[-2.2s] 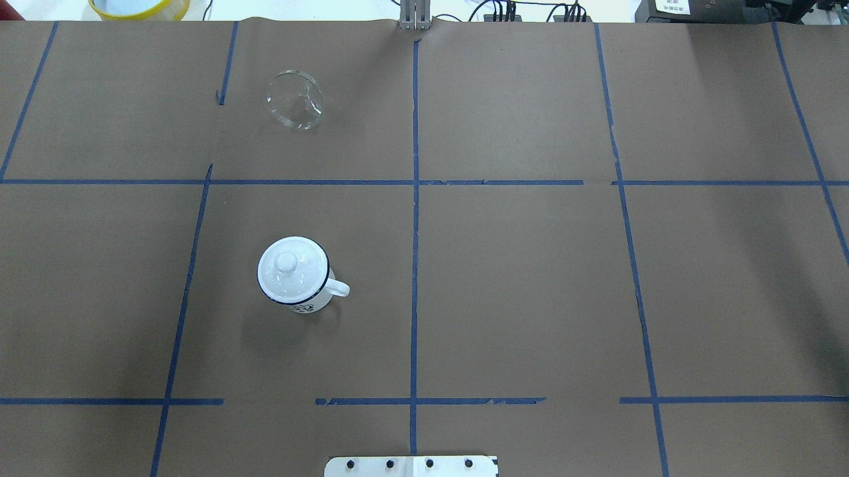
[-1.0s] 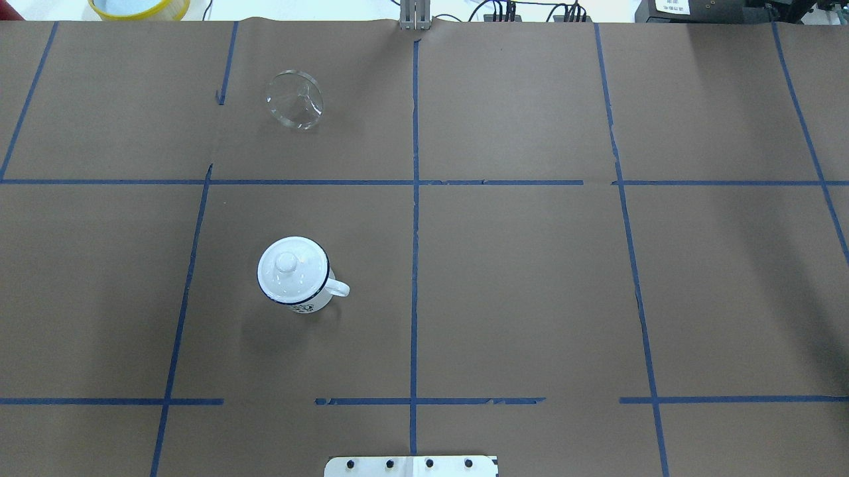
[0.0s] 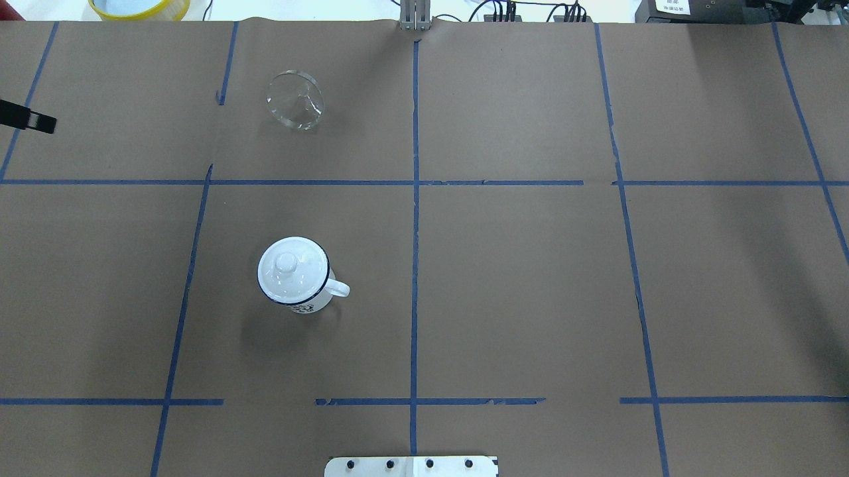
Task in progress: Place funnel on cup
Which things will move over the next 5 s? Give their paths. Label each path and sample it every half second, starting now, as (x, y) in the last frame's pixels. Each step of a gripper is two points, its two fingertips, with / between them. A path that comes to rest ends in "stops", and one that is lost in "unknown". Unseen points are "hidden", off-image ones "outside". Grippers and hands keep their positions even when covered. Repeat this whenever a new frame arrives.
white round lid with knob: (292, 269) (292, 269) (292, 269) (292, 269) (292, 269) (292, 269) (292, 269) (279, 259) (192, 260) (185, 282) (198, 293)
robot's left gripper: (6, 111)/(48, 125) (147, 180)/(195, 181) (230, 218)/(287, 215) (250, 247)/(306, 243) (261, 259)/(309, 255) (268, 260)/(308, 256) (278, 260)/(301, 258) (265, 248)/(288, 247) (165, 246)/(189, 251) (168, 271)/(189, 275) (196, 292)/(215, 294)

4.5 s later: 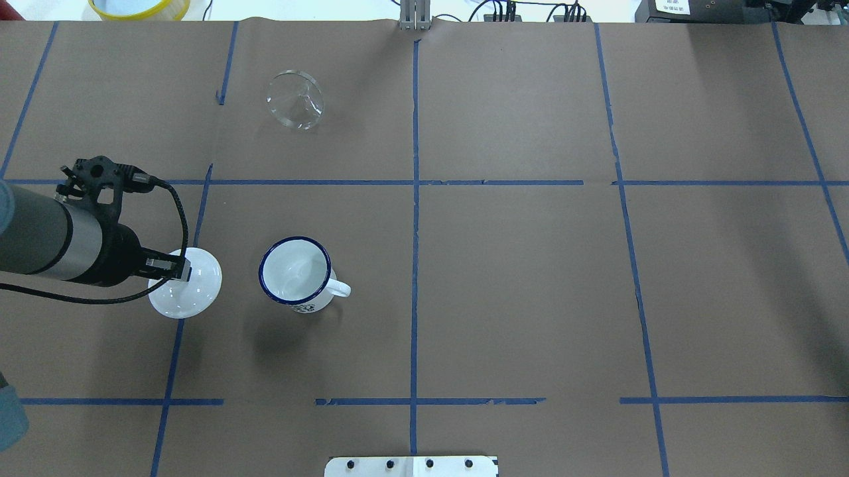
white round lid with knob: (184, 282) (198, 293) (211, 304) stops
clear glass funnel: (295, 101) (295, 101) (295, 101) (295, 101) (295, 101) (295, 101) (295, 101) (295, 101) (295, 101) (295, 99) (299, 79)
robot's left gripper: (167, 271)/(188, 274) (196, 292)/(215, 294) (199, 298)/(218, 299) (196, 297)/(221, 299) (185, 268)/(237, 265) (234, 178)/(274, 142) (295, 119)/(308, 70) (299, 114)/(305, 69) (293, 98)/(296, 65) (295, 87)/(297, 65) (294, 57)/(294, 55)

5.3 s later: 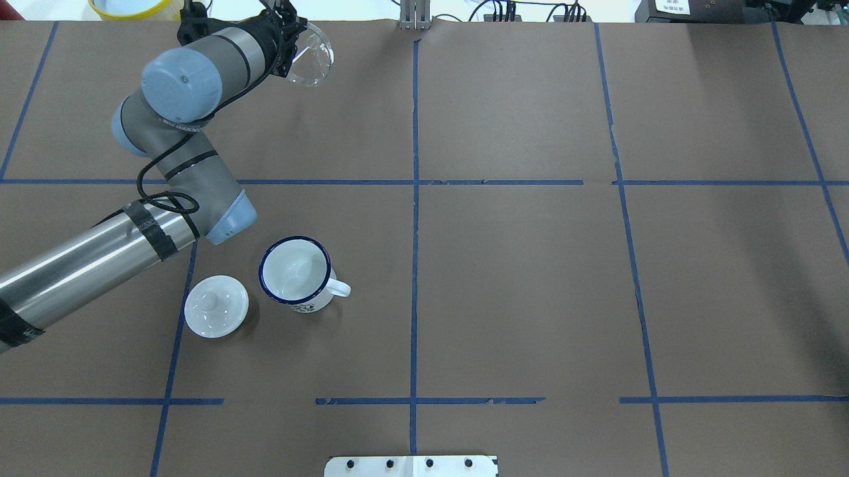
clear glass funnel: (304, 56) (304, 72) (303, 93) (288, 155) (288, 222) (290, 238) (292, 254) (293, 267) stops
robot's left gripper: (301, 26)/(301, 24) (329, 22)/(330, 19) (332, 58)/(334, 56) (319, 149)/(322, 148) (325, 219)/(327, 218) (330, 248)/(332, 248) (330, 262)/(332, 261) (330, 261)/(333, 261) (323, 264)/(325, 263) (315, 265)/(330, 264) (284, 239)/(341, 237)

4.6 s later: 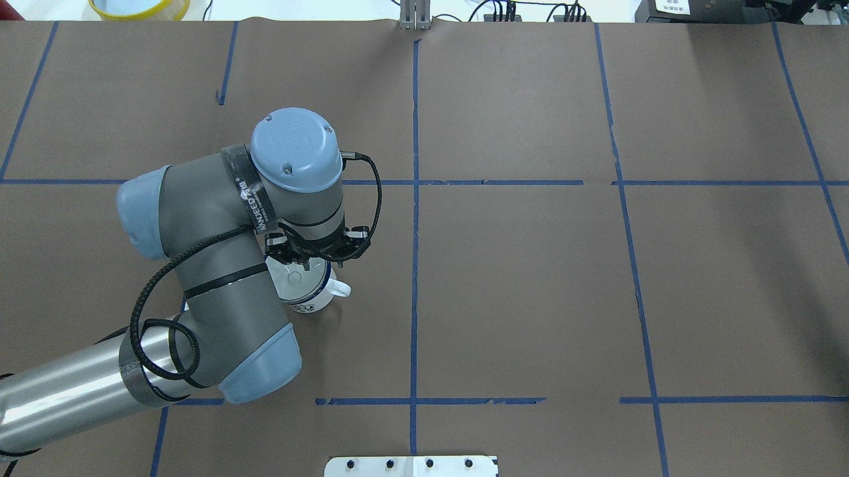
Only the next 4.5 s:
robot's left gripper: (311, 264)/(336, 262) (263, 221)/(321, 222) (88, 173)/(139, 188) outside outside outside outside outside outside outside

